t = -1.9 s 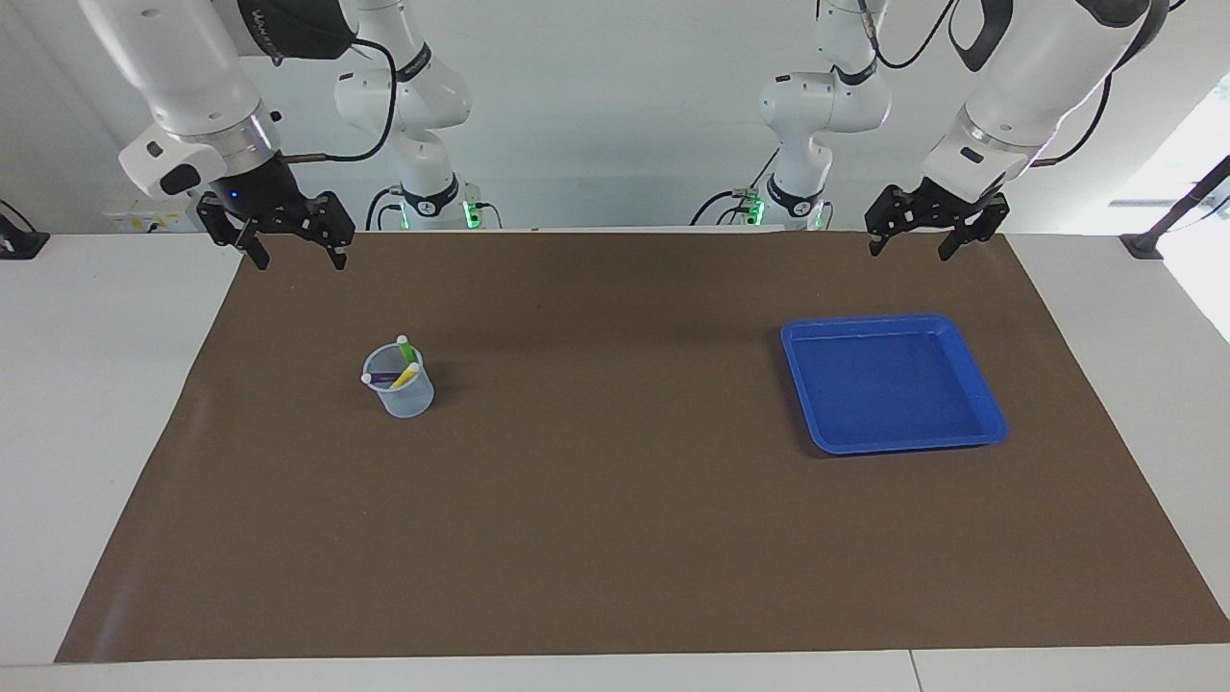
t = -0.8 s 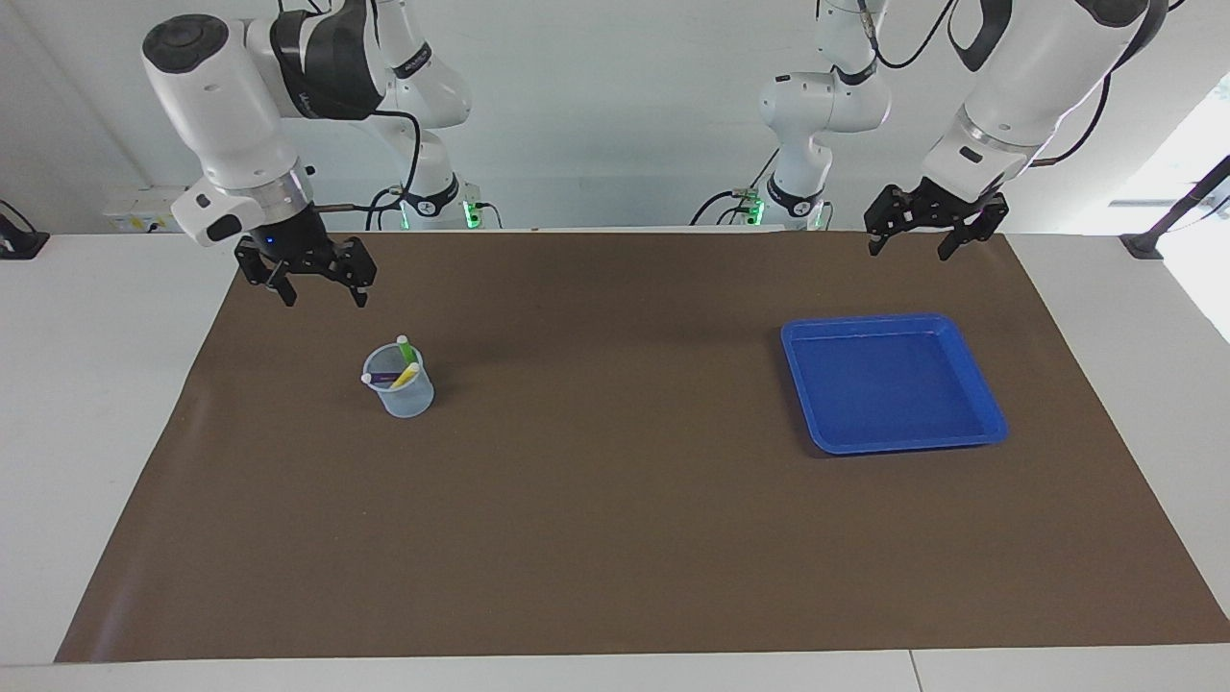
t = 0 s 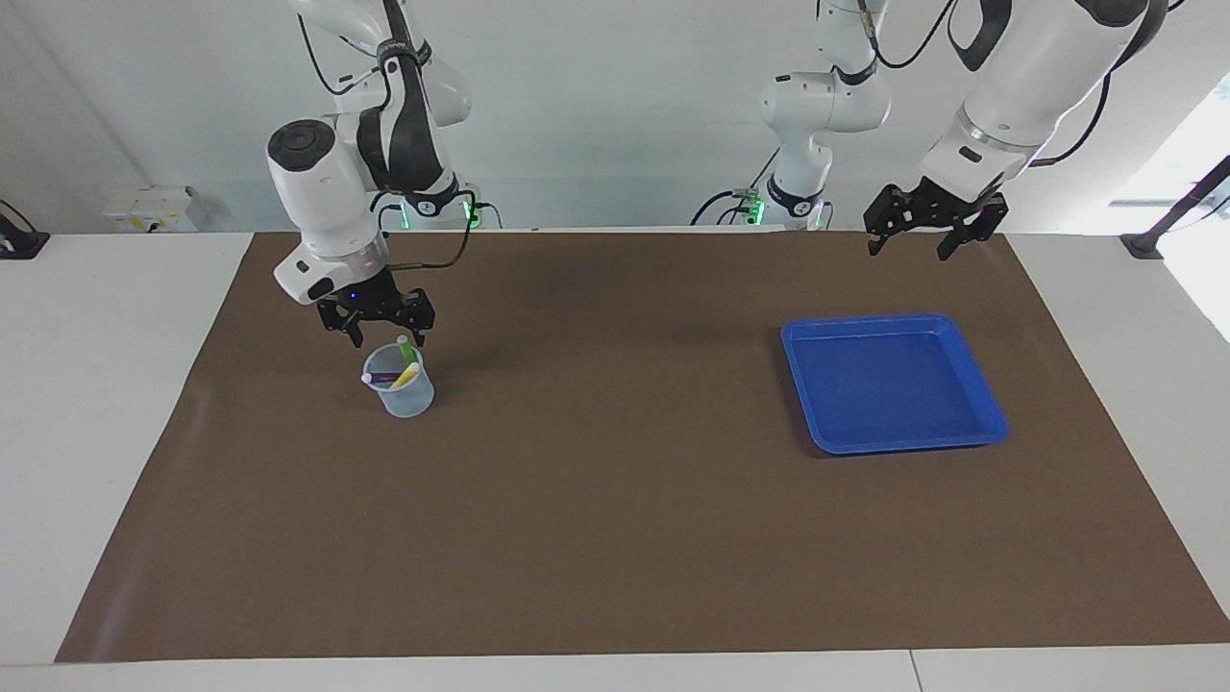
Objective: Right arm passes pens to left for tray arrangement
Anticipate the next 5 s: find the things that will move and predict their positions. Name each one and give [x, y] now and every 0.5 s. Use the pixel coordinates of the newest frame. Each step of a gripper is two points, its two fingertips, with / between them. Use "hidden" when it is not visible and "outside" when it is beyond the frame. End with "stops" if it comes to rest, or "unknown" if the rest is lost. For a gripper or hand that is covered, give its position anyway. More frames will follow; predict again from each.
green pen: [411, 367] [411, 367] [411, 367] [411, 367] [411, 367] [400, 361] [386, 341] [509, 317] [627, 279] [676, 254] [702, 255]
robot's left gripper: [876, 250]/[941, 253] [875, 250]/[940, 253] [866, 249]/[930, 253] [867, 249]/[931, 253] [866, 249]/[930, 253] [867, 249]/[932, 253] [866, 249]/[931, 252] [862, 250]/[924, 250] [822, 263]/[847, 240] [815, 283]/[805, 243] [763, 284]/[741, 236]
robot's right gripper: [362, 344]/[419, 343] [371, 348]/[423, 347] [374, 348]/[423, 347] [381, 348]/[427, 346] [400, 350]/[411, 349] [388, 348]/[399, 348] [358, 318]/[370, 318] [459, 301]/[467, 302] [608, 255]/[613, 258] [637, 234]/[642, 238] [669, 241]/[673, 246]

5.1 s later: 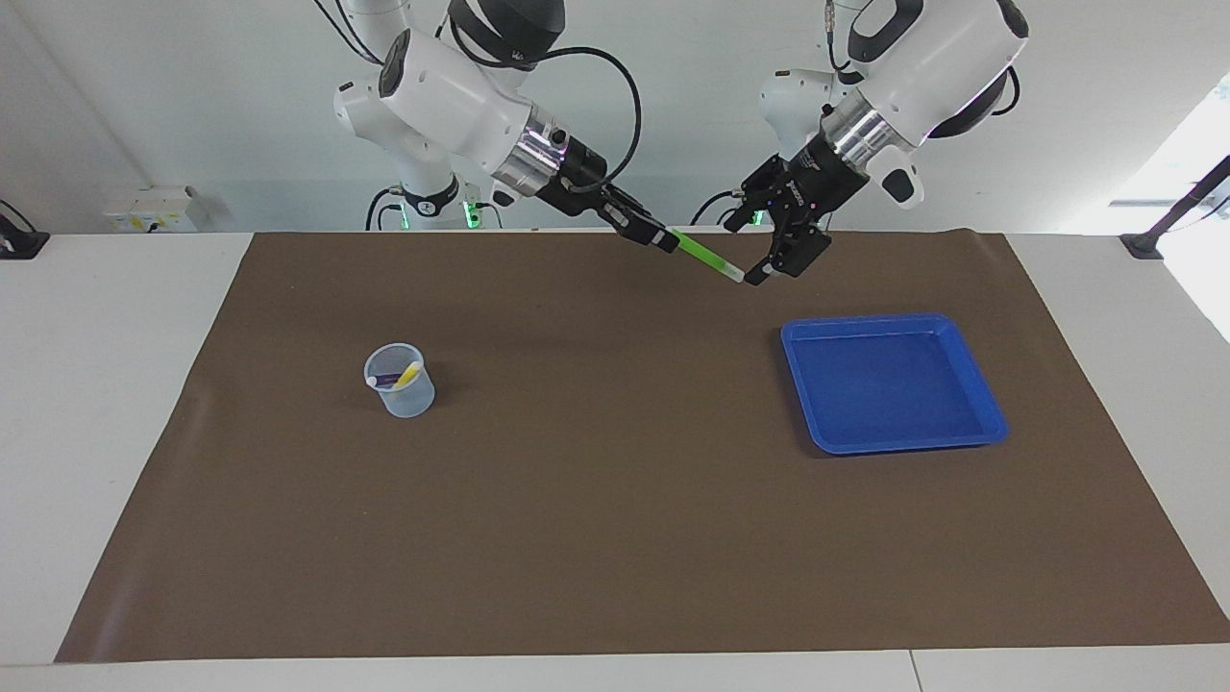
green pen: [707, 258] [715, 248] [717, 248] [717, 246] [717, 244] [718, 243] [737, 253] [788, 273] [834, 312] [857, 369] [857, 390]
robot's left gripper: [752, 279]/[731, 231] [723, 272]/[703, 225] [725, 268]/[707, 226] [718, 261]/[709, 241] [717, 257]/[713, 248] [717, 257]/[713, 248] [739, 265]/[734, 256] [794, 286]/[794, 279] [830, 322]/[836, 319] [852, 378]/[861, 377] [853, 400]/[862, 399]
robot's right gripper: [670, 240]/[675, 245] [680, 231]/[685, 236] [681, 230]/[685, 235] [681, 230]/[686, 235] [681, 230]/[686, 235] [672, 232]/[684, 244] [603, 263]/[637, 283] [470, 309]/[517, 327] [363, 343]/[418, 356] [350, 369]/[398, 379] [356, 380]/[397, 387]

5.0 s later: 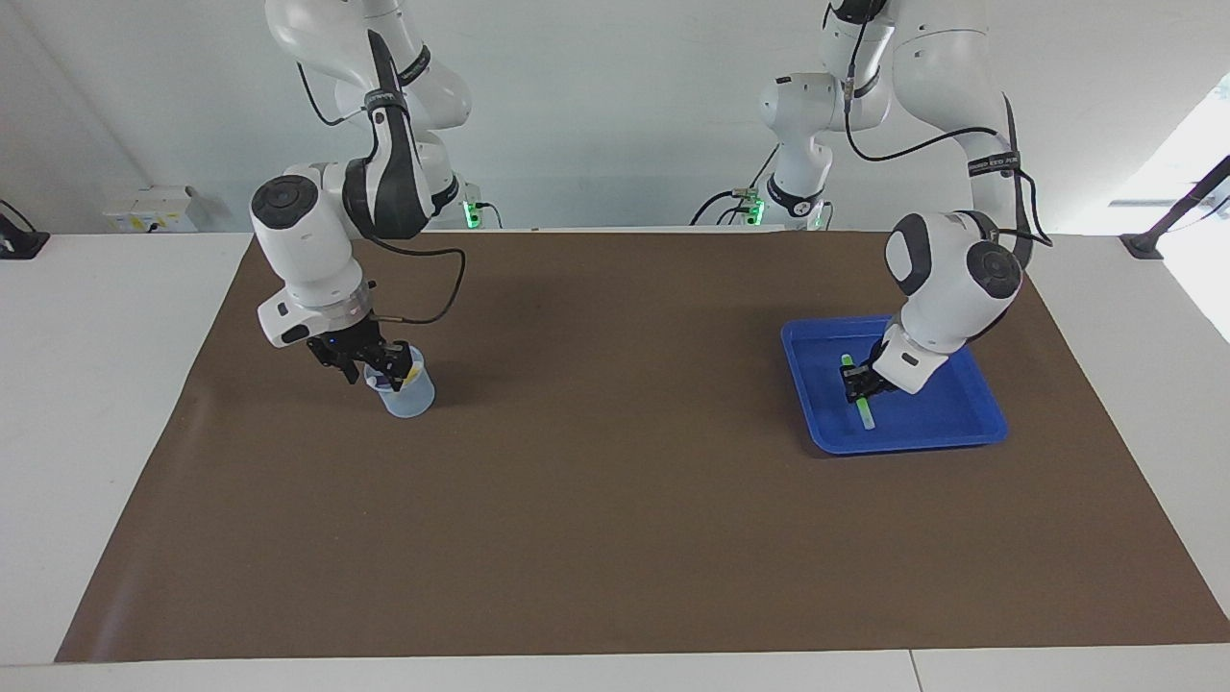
purple pen: [394, 381] [393, 375] [391, 362] [396, 323] [519, 318] [635, 291] [700, 271] [708, 267] stops
robot's left gripper: [853, 400]/[862, 399] [849, 401]/[866, 400] [837, 399]/[885, 396] [841, 393]/[888, 388] [825, 354]/[863, 336] [795, 310]/[804, 272] [782, 269]/[761, 226] [739, 254]/[714, 213] [730, 283]/[706, 241] [727, 284]/[708, 252] [723, 276]/[718, 269]
robot's right gripper: [356, 380]/[398, 387] [369, 385]/[378, 387] [356, 367]/[367, 369] [365, 325]/[376, 327] [478, 318]/[486, 322] [593, 287]/[598, 292] [654, 273]/[658, 278] [663, 267]/[668, 273] stops

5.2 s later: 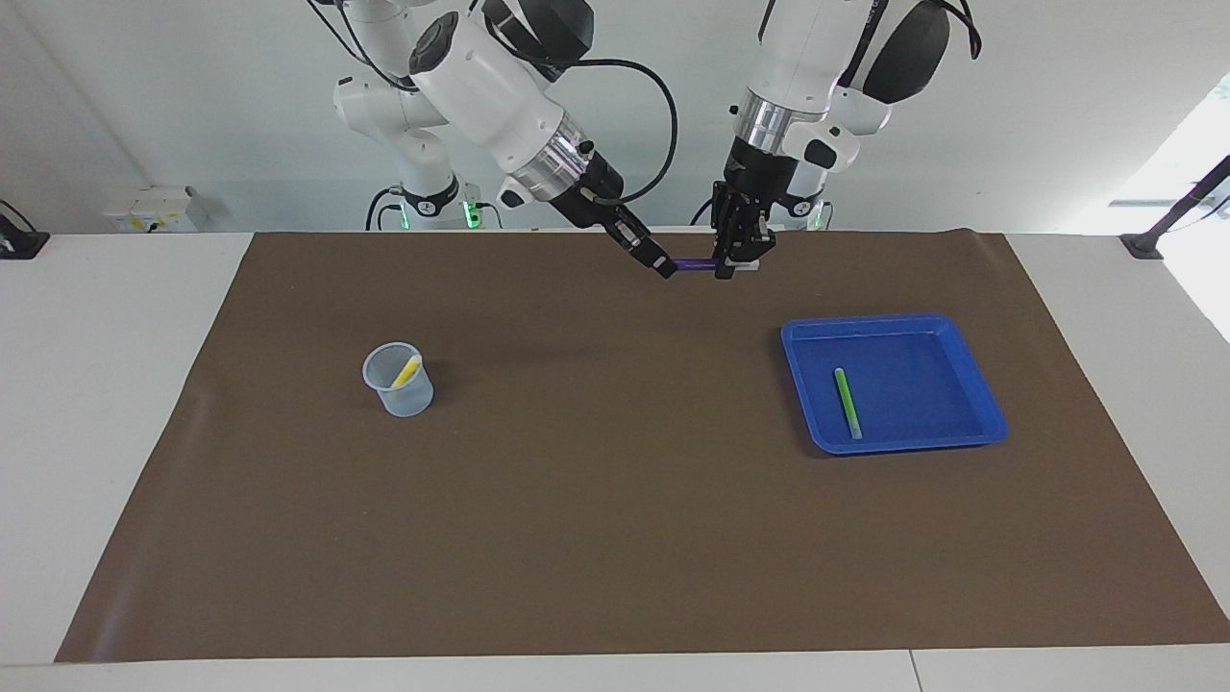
purple pen: [711, 265] [715, 268] [741, 281] [827, 312] [882, 344] [897, 366] [904, 384] [931, 392] [955, 395] stops
yellow pen: [402, 379] [402, 379] [402, 379] [402, 379] [402, 379] [402, 379] [402, 379] [401, 380] [398, 380] [393, 364] [425, 333]
robot's left gripper: [723, 276]/[719, 269] [727, 278]/[722, 270] [754, 291]/[750, 284] [844, 331]/[843, 323] [889, 358]/[894, 354] [908, 390]/[916, 388] [908, 396]/[918, 394] [894, 395]/[941, 389] [895, 395]/[944, 389] [892, 384]/[940, 375] [856, 351]/[890, 330]
robot's right gripper: [667, 267]/[671, 272] [644, 270]/[657, 286] [535, 293]/[561, 326] [421, 331]/[447, 365] [385, 346]/[407, 378] [393, 344]/[411, 374] [406, 343]/[420, 371] [413, 346]/[422, 365] [415, 352]/[419, 359] [407, 334]/[411, 341] [427, 297]/[434, 300]

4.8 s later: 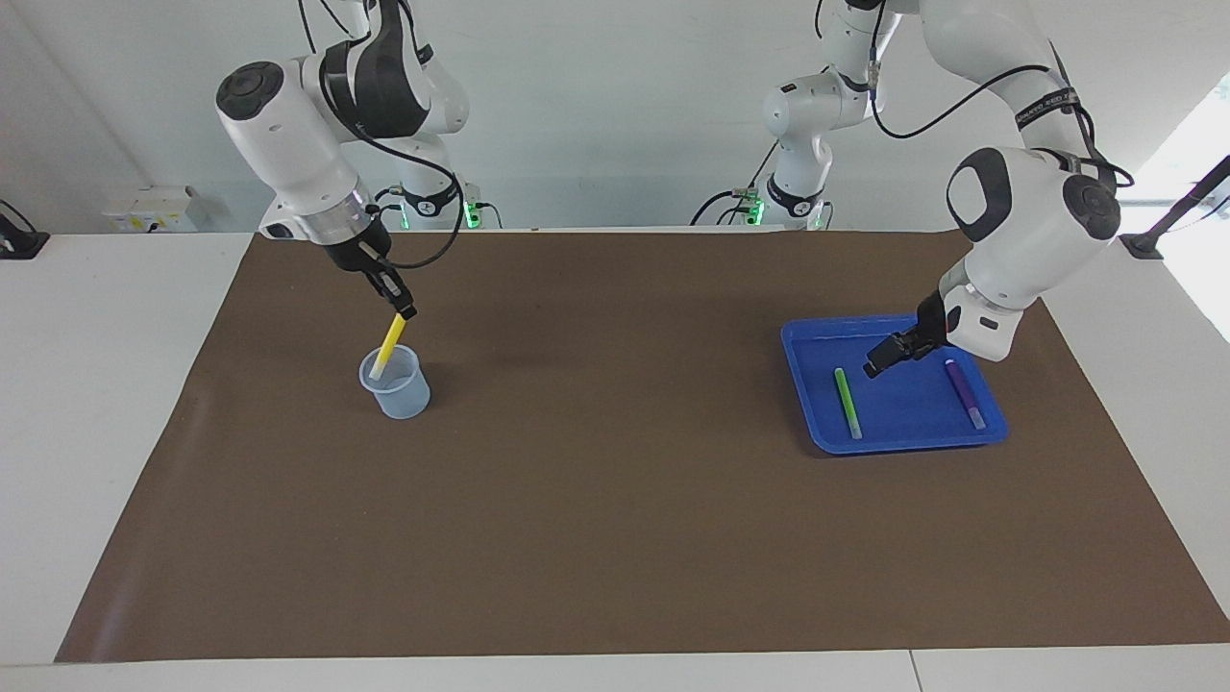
yellow pen: [388, 344] [471, 319] [568, 288] [609, 267] [660, 246] [683, 242] [693, 244] stops
robot's left gripper: [874, 373]/[915, 357] [831, 331]/[853, 303] [806, 318]/[819, 288] [793, 313]/[801, 284] [738, 275]/[740, 238] [708, 230]/[694, 192] [703, 226]/[685, 190] [722, 250]/[693, 219] [729, 260]/[699, 232] [729, 271]/[704, 247] [715, 268]/[708, 261]
robot's right gripper: [405, 311]/[410, 317] [474, 278]/[484, 280] [547, 254]/[558, 249] [572, 246]/[577, 238] [621, 231]/[622, 223] [643, 236]/[643, 227] [655, 241]/[655, 233] stops

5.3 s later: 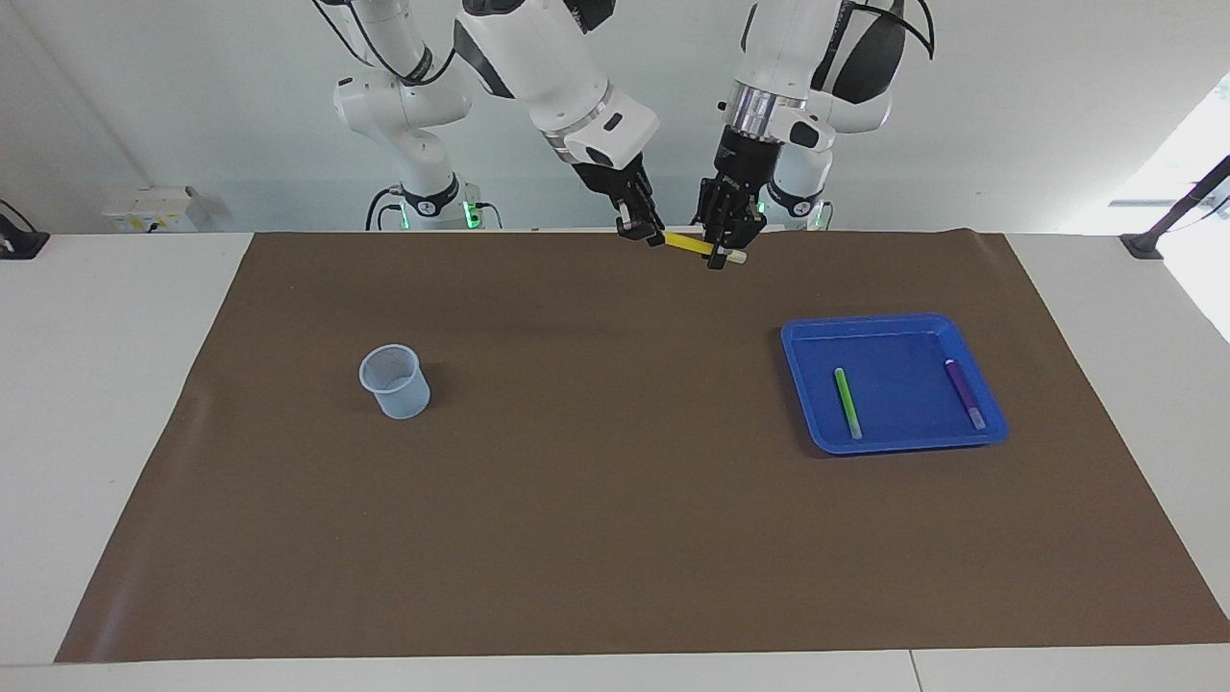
yellow pen: [700, 246] [712, 246] [745, 259] [808, 287] [865, 318] [887, 346] [897, 368] [898, 381] [905, 387] [927, 384] [938, 381]
robot's left gripper: [715, 268]/[708, 261] [723, 271]/[716, 265] [739, 277]/[733, 271] [831, 314]/[827, 308] [877, 343]/[880, 338] [884, 367]/[891, 365] [892, 393]/[901, 392] [902, 399]/[911, 398] [887, 396]/[924, 392] [896, 382]/[942, 378] [903, 343]/[951, 332]
robot's right gripper: [658, 241]/[658, 233] [658, 247]/[656, 220] [637, 261]/[637, 211] [537, 296]/[560, 245] [419, 325]/[474, 282] [326, 332]/[400, 310] [286, 308]/[355, 310] [284, 272]/[349, 283] stops

